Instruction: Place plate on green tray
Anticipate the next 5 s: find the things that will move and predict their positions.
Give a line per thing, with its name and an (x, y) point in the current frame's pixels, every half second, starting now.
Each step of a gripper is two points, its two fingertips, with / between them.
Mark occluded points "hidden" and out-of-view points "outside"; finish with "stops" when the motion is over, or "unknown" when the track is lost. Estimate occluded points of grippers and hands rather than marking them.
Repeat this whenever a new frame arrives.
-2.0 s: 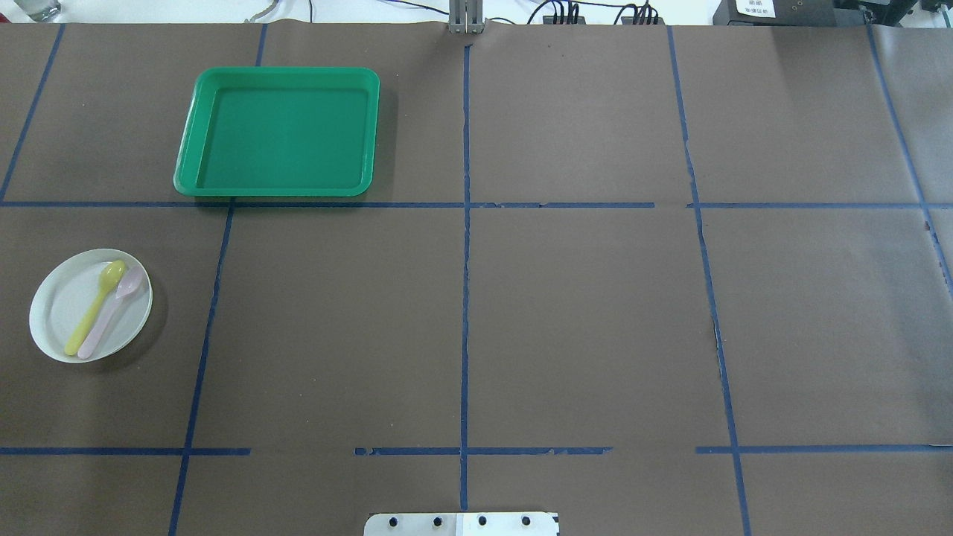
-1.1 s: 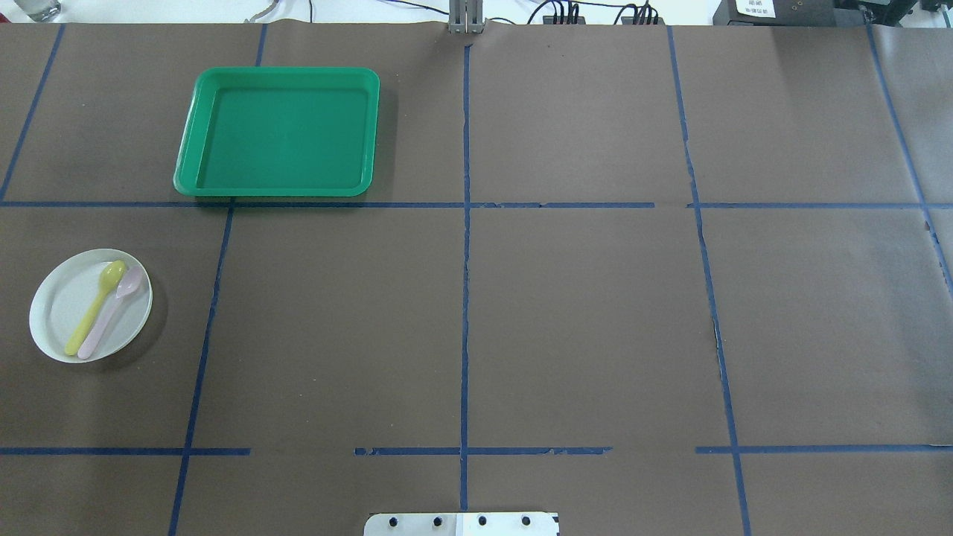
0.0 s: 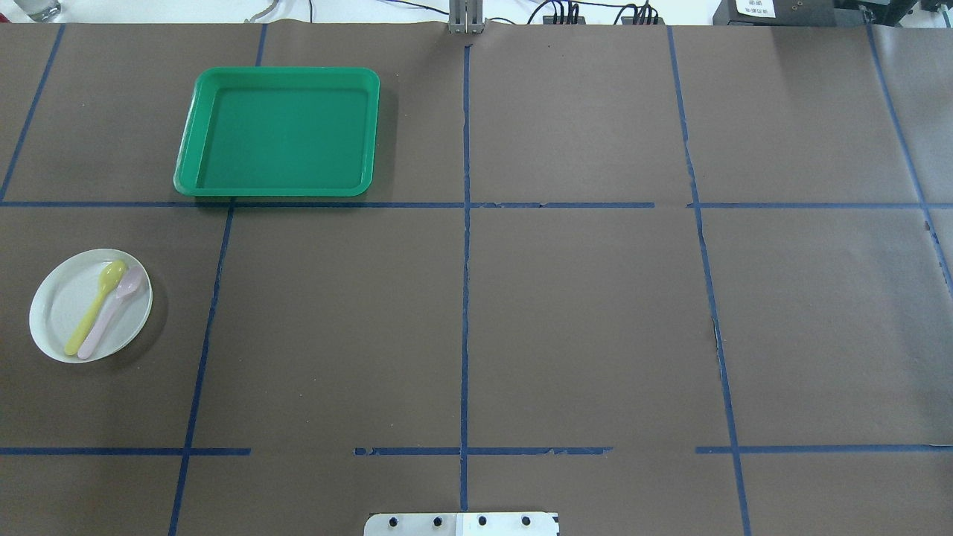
white plate: (91, 305) (91, 305) (91, 305) (91, 305) (91, 305) (91, 305) (91, 305) (94, 313) (90, 306) (84, 293) (103, 254)
yellow plastic spoon: (97, 305) (97, 305) (97, 305) (97, 305) (97, 305) (97, 305) (97, 305) (98, 314) (94, 307) (89, 293) (109, 257)
pink plastic spoon: (112, 310) (112, 310) (112, 310) (112, 310) (112, 310) (112, 310) (112, 310) (114, 319) (112, 311) (109, 297) (130, 259)
robot's left gripper: outside outside (3, 225)/(51, 235) (27, 235)/(75, 247) (20, 252)/(64, 269) (26, 281)/(67, 298) (39, 293)/(69, 307) (49, 301)/(57, 304) (52, 305)/(53, 305) (34, 288)/(35, 288) (47, 249)/(48, 249)

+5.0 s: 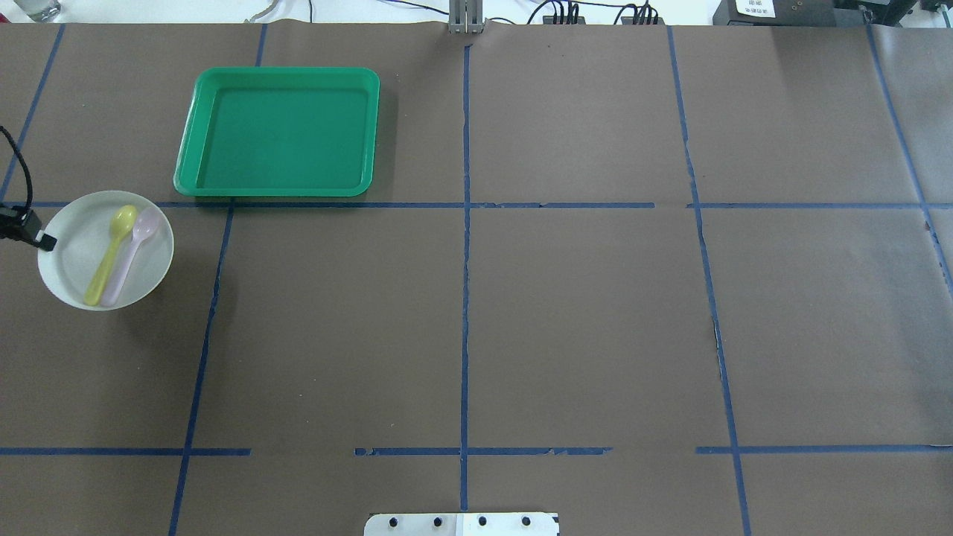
white plate: (106, 250) (172, 176) (215, 132) (241, 116) (276, 132) (283, 140) stops
yellow plastic spoon: (112, 253) (177, 180) (218, 135) (244, 119) (278, 135) (284, 143) stops
pink plastic spoon: (133, 255) (196, 180) (238, 133) (262, 116) (295, 132) (302, 138) stops
robot's left gripper: (51, 244)/(52, 244) (118, 178)/(119, 178) (162, 138)/(163, 137) (188, 125)/(190, 125) (225, 141)/(226, 140) (223, 143)/(232, 140) (159, 119)/(196, 109) (11, 128)/(57, 130) outside outside outside

